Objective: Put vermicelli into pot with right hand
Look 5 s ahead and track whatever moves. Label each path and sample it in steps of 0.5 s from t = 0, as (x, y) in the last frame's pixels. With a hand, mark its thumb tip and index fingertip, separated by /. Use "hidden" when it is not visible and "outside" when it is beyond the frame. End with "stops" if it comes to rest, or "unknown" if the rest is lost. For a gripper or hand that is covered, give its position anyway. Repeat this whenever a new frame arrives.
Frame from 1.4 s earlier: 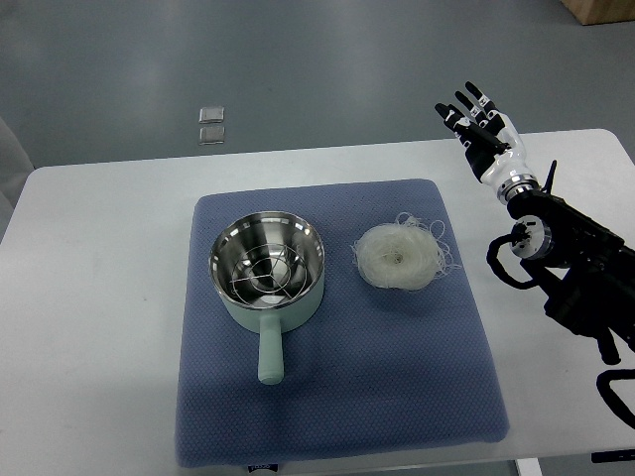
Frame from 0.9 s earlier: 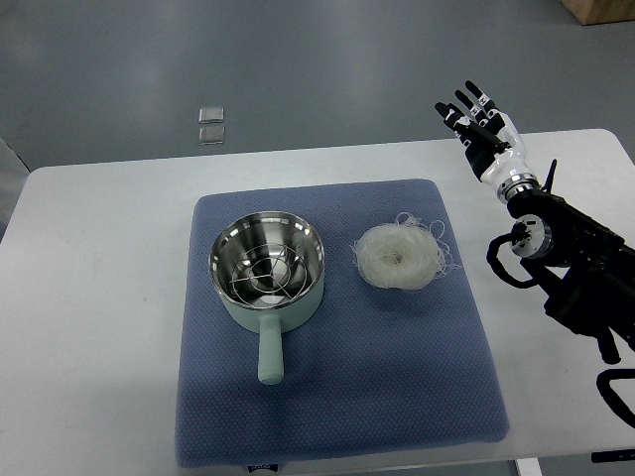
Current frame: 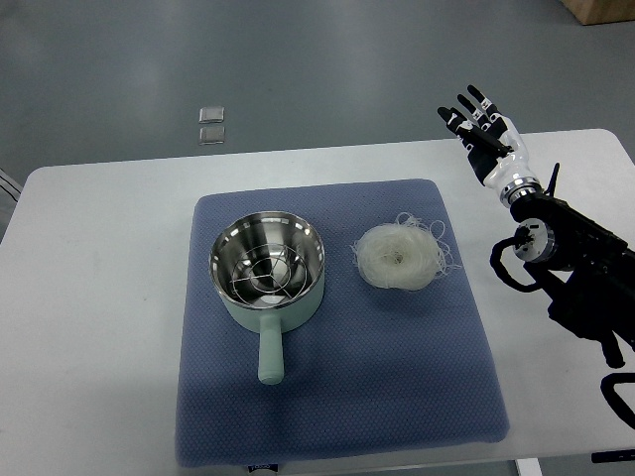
white vermicelli bundle: (399, 256) (399, 256) (399, 256) (399, 256) (399, 256) (402, 257) (404, 259) (404, 260) (398, 241) (388, 194) (333, 156)
black and white robot hand: (440, 110)/(470, 87) (434, 129)/(454, 84) (441, 194)/(417, 131) (440, 252)/(371, 212) (433, 273)/(366, 237) (439, 277)/(376, 239) (441, 278)/(384, 242) (432, 269)/(387, 246) (416, 241)/(386, 221) (401, 189)/(380, 165) (345, 149)/(322, 123)

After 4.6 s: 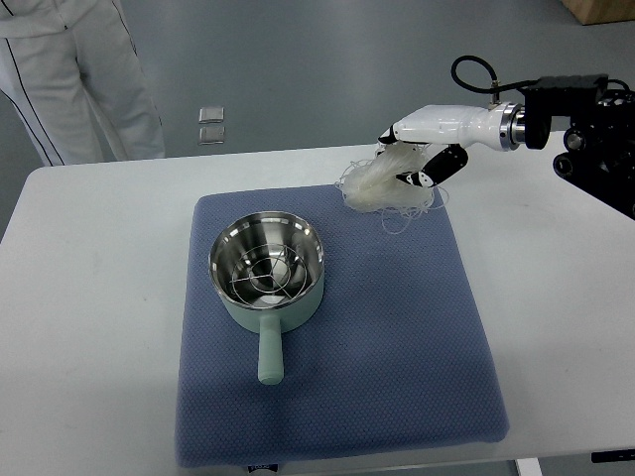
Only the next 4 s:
white vermicelli bundle: (386, 181) (319, 149) (253, 199) (253, 233) (265, 257) (273, 264) stops
black and white robot hand: (398, 177)/(378, 152) (331, 142)/(306, 116) (264, 192)/(238, 166) (267, 228)/(238, 205) (279, 250)/(241, 226) (286, 221)/(247, 186) (313, 136)/(299, 85) (386, 93)/(397, 58) (418, 104)/(435, 83)

